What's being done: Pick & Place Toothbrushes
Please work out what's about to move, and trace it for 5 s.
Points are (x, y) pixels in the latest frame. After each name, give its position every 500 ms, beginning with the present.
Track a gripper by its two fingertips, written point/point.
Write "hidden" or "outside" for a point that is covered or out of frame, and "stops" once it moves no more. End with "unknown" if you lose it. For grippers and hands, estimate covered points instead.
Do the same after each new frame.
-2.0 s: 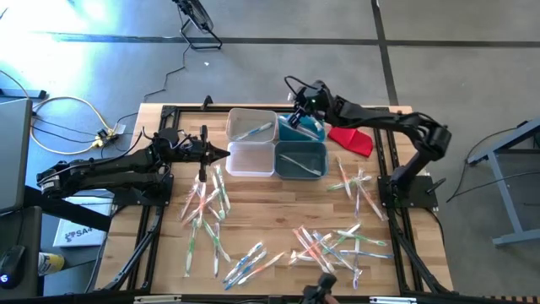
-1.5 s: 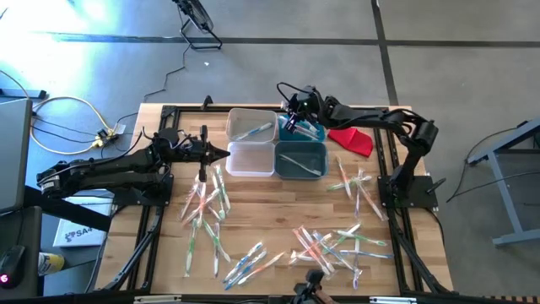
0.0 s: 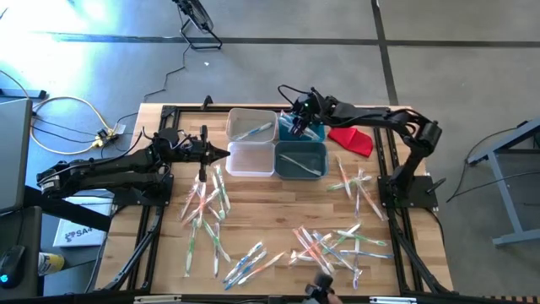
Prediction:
robot's right gripper: (292, 119)/(296, 114) (298, 123)/(301, 118) (314, 142)/(317, 138) (324, 159)/(327, 154) (326, 169)/(326, 168) (327, 188)/(327, 187) (325, 212)/(325, 212) (332, 229)/(332, 229) (330, 235)/(334, 231) (333, 249)/(337, 244) (329, 252)/(333, 247)

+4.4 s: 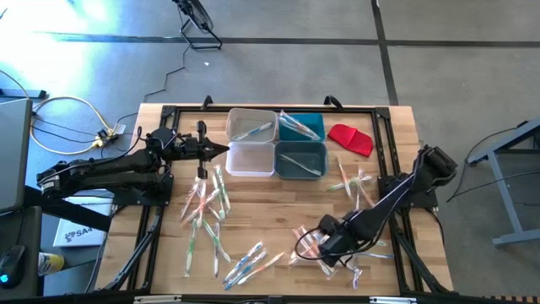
wrapped blue toothbrush: (335, 253) (335, 253) (335, 253) (335, 253) (335, 253) (337, 251) (339, 233) (336, 215) (320, 193) (307, 178) (294, 162)
robot's left gripper: (230, 148)/(230, 148) (230, 148)/(230, 148) (230, 148)/(230, 148) (230, 148)/(230, 148) (230, 148)/(230, 148) (230, 148)/(230, 148) (230, 148)/(230, 148) (230, 148)/(230, 148) (230, 150)/(230, 150) (231, 147)/(232, 147) (242, 146)/(242, 146)
robot's right gripper: (332, 247)/(337, 241) (329, 252)/(333, 247) (331, 254)/(335, 249) (332, 255)/(336, 250) (334, 254)/(335, 252) (336, 252)/(337, 252) (338, 239)/(339, 239) (336, 211)/(336, 211) (320, 194)/(320, 194) (307, 171)/(307, 170) (294, 155)/(294, 154)

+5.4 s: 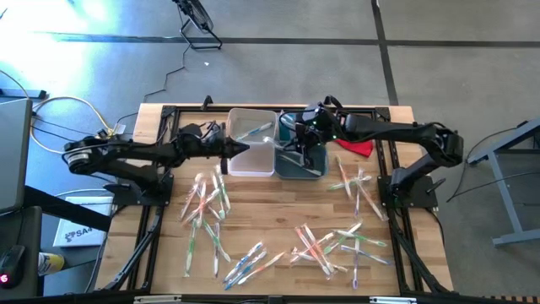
wrapped blue toothbrush: (284, 150) (280, 148) (275, 145) (271, 142) (270, 143) (269, 144) (269, 144) (269, 144) (267, 138) (264, 132) (252, 113)
robot's left gripper: (251, 146)/(251, 146) (256, 141)/(257, 143) (260, 135)/(260, 143) (261, 137)/(261, 145) (262, 135)/(263, 144) (262, 136)/(263, 143) (262, 138)/(262, 140) (262, 139)/(262, 140) (262, 138)/(262, 139) (259, 128)/(259, 129) (250, 108)/(250, 109)
robot's right gripper: (284, 150)/(284, 149) (273, 149)/(273, 148) (269, 146)/(269, 146) (268, 142)/(268, 142) (267, 145)/(267, 144) (266, 146)/(266, 145) (266, 146)/(266, 145) (266, 146)/(267, 145) (266, 151)/(267, 141) (282, 154)/(283, 139) (294, 161)/(295, 148)

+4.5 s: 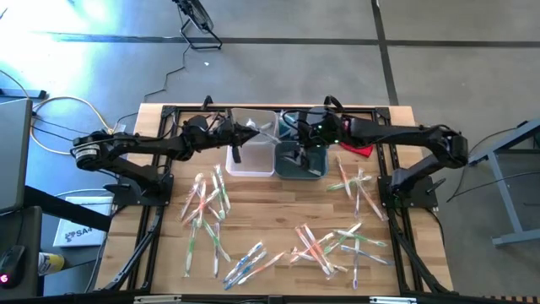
wrapped blue toothbrush: (264, 132) (252, 113) (239, 117) (243, 123) (246, 125) (251, 130) stops
robot's left gripper: (259, 128)/(259, 129) (250, 108)/(250, 109) (244, 112)/(245, 112) (250, 119)/(250, 120) (252, 121)/(253, 127) (254, 122)/(256, 129) (255, 123)/(257, 129) (257, 129)/(257, 129) (254, 132)/(254, 132) (251, 134)/(251, 134) (248, 141)/(248, 141)
robot's right gripper: (282, 154)/(283, 139) (294, 161)/(295, 148) (299, 163)/(300, 152) (298, 163)/(299, 152) (298, 163)/(299, 152) (298, 163)/(299, 151) (298, 160)/(299, 152) (298, 157)/(298, 157) (306, 157)/(306, 157) (315, 159)/(315, 158) (316, 167)/(316, 166)

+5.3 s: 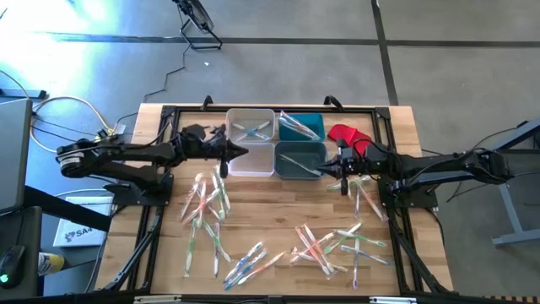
robot's left gripper: (249, 153)/(249, 153) (248, 173)/(248, 173) (242, 180)/(242, 180) (227, 182)/(227, 182) (212, 184)/(212, 184) (204, 201)/(204, 201) (202, 200)/(205, 201) (195, 206)/(203, 209) (197, 207)/(204, 210) stops
robot's right gripper: (316, 168)/(316, 168) (317, 175)/(316, 175) (316, 175)/(316, 175) (317, 172)/(317, 172) (317, 157)/(317, 156) stops

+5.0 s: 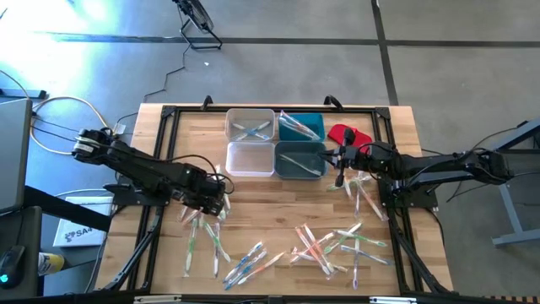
wrapped pinkish-orange toothbrush: (202, 203) (202, 203) (202, 203) (203, 195) (214, 180) (224, 174) (229, 165) (240, 152) (257, 155) stops
robot's left gripper: (199, 209)/(207, 213) (201, 211)/(205, 212) (200, 210)/(200, 210) (198, 205)/(198, 205) (212, 192)/(212, 192) (222, 181)/(222, 181) (227, 162)/(227, 162) (242, 151)/(242, 151) (259, 161)/(259, 161) (259, 157)/(259, 157) (259, 157)/(259, 157)
robot's right gripper: (317, 154)/(317, 153) (317, 154)/(317, 153) (317, 154)/(317, 153) (317, 154)/(317, 153) (317, 154)/(317, 153) (317, 154)/(317, 153) (317, 152)/(317, 152) (311, 153)/(311, 153) (304, 152)/(304, 152) (287, 153)/(288, 151) (271, 155)/(273, 146)

